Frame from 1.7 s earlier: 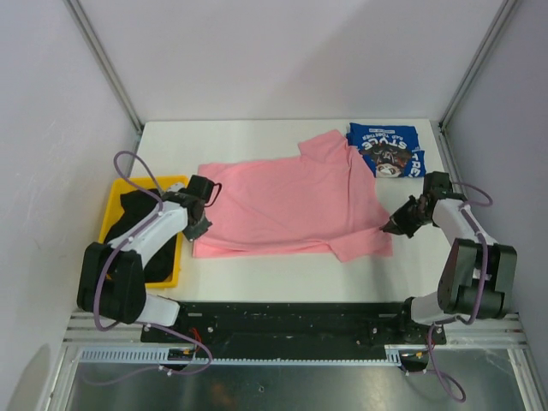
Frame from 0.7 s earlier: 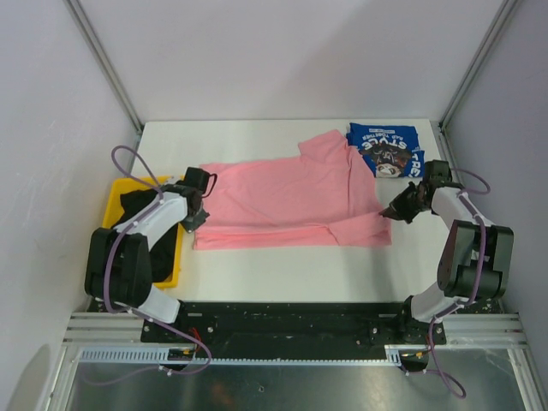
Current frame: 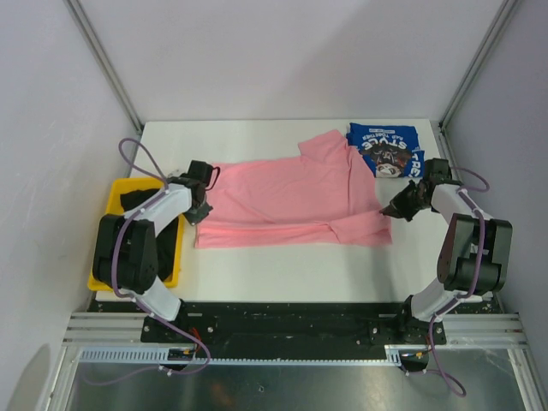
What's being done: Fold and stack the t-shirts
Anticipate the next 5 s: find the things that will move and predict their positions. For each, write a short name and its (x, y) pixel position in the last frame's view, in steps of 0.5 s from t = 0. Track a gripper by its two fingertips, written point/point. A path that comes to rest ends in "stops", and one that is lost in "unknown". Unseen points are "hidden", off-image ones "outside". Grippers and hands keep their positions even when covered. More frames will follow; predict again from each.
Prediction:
robot's left gripper: (197, 221)/(197, 221) (193, 215)/(208, 205) (209, 233)/(218, 227) stops
robot's right gripper: (382, 212)/(382, 212) (377, 201)/(387, 210) (357, 226)/(367, 231) (352, 234)/(361, 239) (352, 235)/(359, 240) (354, 234)/(354, 234) (348, 211)/(348, 211) (343, 203)/(350, 207) (351, 192)/(357, 194) (352, 220)/(356, 221) (359, 222)/(362, 223)

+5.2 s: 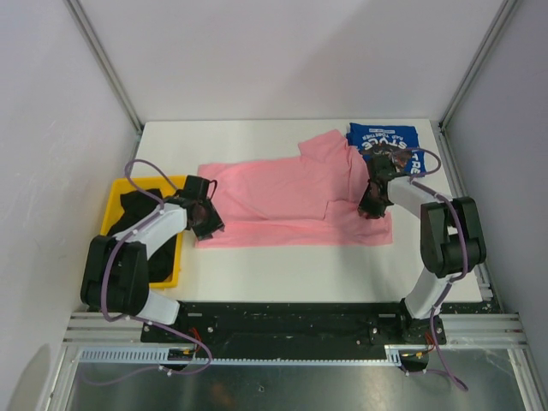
pink t-shirt: (298, 199) (298, 199) (298, 199) (298, 199) (298, 200) (297, 205) (294, 217) (294, 218) (294, 218) (300, 218) (302, 218)
robot's left gripper: (212, 235)/(221, 230) (212, 238)/(222, 232) (212, 238)/(222, 232) (214, 238)/(223, 233) (214, 237)/(220, 233) (206, 247)/(212, 241) (197, 262)/(204, 256) (194, 248)/(203, 240) (196, 246)/(207, 239) (204, 249)/(215, 243) (206, 253)/(216, 247)
robot's right gripper: (362, 214)/(367, 217) (354, 202)/(372, 209) (360, 195)/(367, 198) (367, 210)/(373, 213) (375, 231)/(380, 234) (384, 242)/(388, 247) (388, 264)/(393, 271) (364, 203)/(370, 208) (364, 207)/(369, 211) (379, 208)/(384, 212) (382, 204)/(389, 210)

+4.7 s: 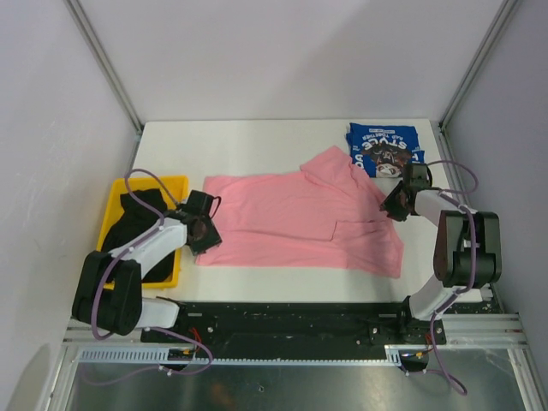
robot's left gripper: (206, 250)/(216, 245) (205, 254)/(214, 247) (202, 257)/(211, 249) (199, 261)/(209, 253) (195, 238)/(207, 228) (202, 185)/(212, 180) (198, 185)/(205, 180) (201, 187)/(203, 185) stops
robot's right gripper: (382, 209)/(388, 214) (379, 211)/(386, 217) (376, 256)/(382, 263) (388, 265)/(392, 273) (384, 234)/(391, 241) (356, 182)/(362, 187) (347, 179)/(353, 183) (344, 180)/(350, 185) (343, 158)/(350, 162) (342, 148)/(350, 150) (334, 151)/(342, 153)

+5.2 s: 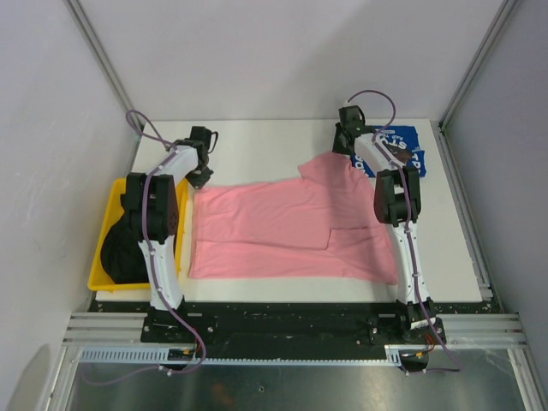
pink t-shirt: (300, 226) (300, 226) (299, 227) (297, 229) (296, 231) (295, 235) (295, 240) (296, 241) stops
robot's left gripper: (199, 187)/(199, 187) (200, 186)/(200, 186) (200, 184)/(200, 184) (196, 180)/(196, 180) (195, 190)/(195, 190) (194, 202)/(194, 202) (194, 213)/(194, 213) (192, 219)/(192, 219) (192, 223)/(192, 223) (193, 232)/(193, 232) (193, 235)/(193, 235)
robot's right gripper: (337, 152)/(341, 153) (341, 153)/(341, 153) (346, 143)/(346, 143) (352, 153)/(352, 153) (362, 171)/(362, 171) (372, 204)/(372, 204) (376, 215)/(376, 215) (381, 221)/(381, 221) (390, 223)/(390, 223) (383, 246)/(383, 246) (385, 249)/(385, 249)

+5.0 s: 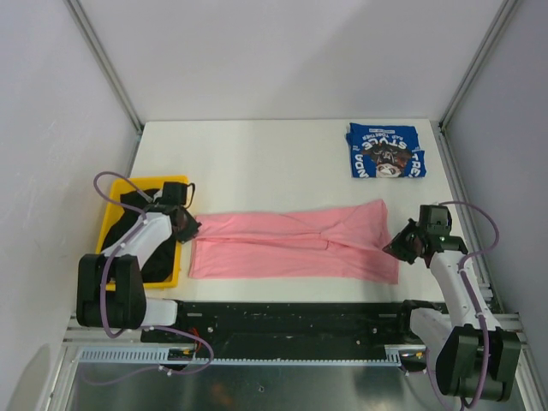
robot's left gripper: (193, 235)/(193, 235) (192, 237)/(196, 234) (195, 231)/(205, 224) (201, 228)/(211, 223) (202, 228)/(211, 223) (203, 228)/(212, 222) (209, 228)/(218, 223) (250, 236)/(260, 234) (298, 246)/(308, 246) (314, 258)/(324, 258) (318, 258)/(325, 258)
robot's right gripper: (385, 249)/(385, 249) (372, 253)/(372, 253) (353, 236)/(363, 241) (346, 228)/(357, 231) (344, 232)/(354, 234) (344, 237)/(349, 238) (340, 240)/(340, 240) (337, 259)/(345, 260) (370, 254)/(379, 260) (373, 270)/(380, 277) (369, 270)/(374, 274)

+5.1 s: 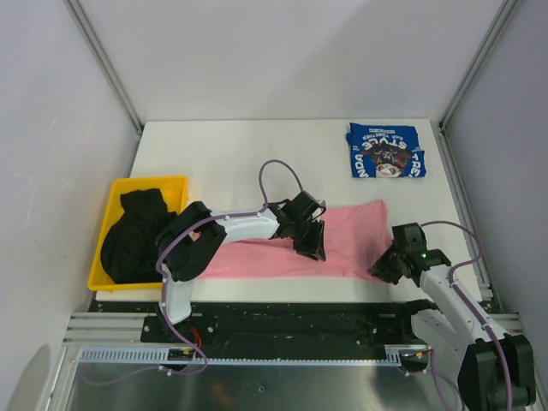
pink t-shirt: (297, 244) (297, 244) (297, 244) (297, 244) (297, 244) (297, 244) (297, 244) (297, 244) (290, 241) (273, 236) (264, 232)
robot's left gripper: (320, 259)/(325, 259) (324, 259)/(324, 259) (325, 256)/(325, 256) (321, 259)/(321, 259) (319, 264)/(319, 264) (314, 263)/(321, 263) (288, 249)/(294, 249) (271, 257)/(277, 258) (262, 254)/(268, 255) (250, 259)/(256, 260) (259, 271)/(265, 272)
robot's right gripper: (370, 270)/(372, 272) (371, 271)/(371, 271) (363, 266)/(363, 266) (362, 266)/(362, 266) (371, 267)/(371, 267) (366, 264)/(373, 270) (356, 253)/(362, 260) (365, 264)/(370, 272) (358, 248)/(364, 255) (334, 222)/(340, 226) (315, 195)/(321, 198)

